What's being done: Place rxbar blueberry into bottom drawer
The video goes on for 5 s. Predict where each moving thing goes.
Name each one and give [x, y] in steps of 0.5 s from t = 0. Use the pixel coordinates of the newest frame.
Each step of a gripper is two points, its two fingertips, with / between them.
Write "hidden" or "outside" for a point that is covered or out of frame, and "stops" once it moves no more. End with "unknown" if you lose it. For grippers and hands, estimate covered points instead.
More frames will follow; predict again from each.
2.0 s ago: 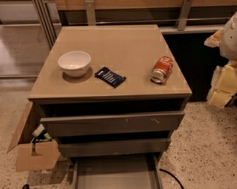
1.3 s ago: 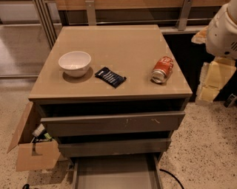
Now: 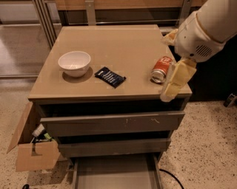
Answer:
robot gripper with yellow fingers: [164, 99]/[162, 41] [138, 115]/[142, 61] [126, 112]/[134, 60] [123, 105]/[134, 55] [117, 92]/[136, 47] [116, 86]/[136, 47] [115, 82]/[136, 48] [107, 83]/[127, 49] [104, 83]/[125, 49] [99, 88]/[118, 54] [96, 86]/[115, 54]

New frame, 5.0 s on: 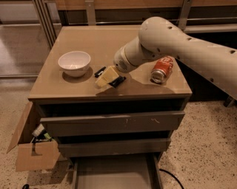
dark blue RXBAR blueberry bar: [110, 77] [110, 77] [110, 77] [110, 77] [110, 77] [110, 77] [109, 78] [112, 77] [116, 75] [121, 77] [127, 87]
robot gripper with yellow fingers: [96, 86]/[115, 54] [99, 87]/[118, 56] [101, 87]/[119, 58] [101, 87]/[119, 59] [101, 86]/[115, 66] [103, 84]/[111, 71] [103, 83]/[109, 73] [106, 82]/[112, 72] [109, 79]/[116, 69] [114, 81]/[120, 71] [121, 93]/[128, 80]

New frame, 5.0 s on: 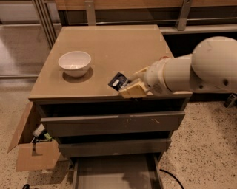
dark blue RXBAR blueberry bar: [127, 87] [126, 101] [125, 114] [123, 128] [120, 143] [118, 156] [116, 158] [115, 160] [114, 167] [116, 169] [116, 171]
robot gripper with yellow fingers: [121, 93]/[128, 80] [120, 106]/[127, 93] [119, 118]/[126, 106] [117, 131]/[124, 120] [114, 145]/[121, 135] [112, 159]/[119, 149] [110, 161]/[117, 151] [109, 163]/[116, 152] [109, 170]/[115, 159] [111, 172]/[117, 162] [111, 173]/[117, 164]

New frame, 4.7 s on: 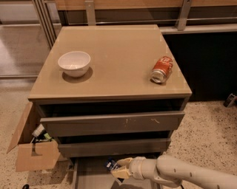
dark blue RXBAR blueberry bar: [117, 170] [115, 171] [115, 172] [117, 172] [118, 172] [118, 172] [117, 173] [118, 174] [119, 174] [120, 173] [121, 173]
robot gripper with yellow fingers: [112, 173]/[117, 162] [111, 174]/[116, 164] [111, 174]/[116, 165] [113, 175]/[118, 166] [114, 174]/[120, 167] [114, 174]/[120, 167] [113, 175]/[118, 168] [113, 176]/[119, 169] [114, 176]/[120, 169] [114, 177]/[122, 168] [113, 178]/[126, 166]

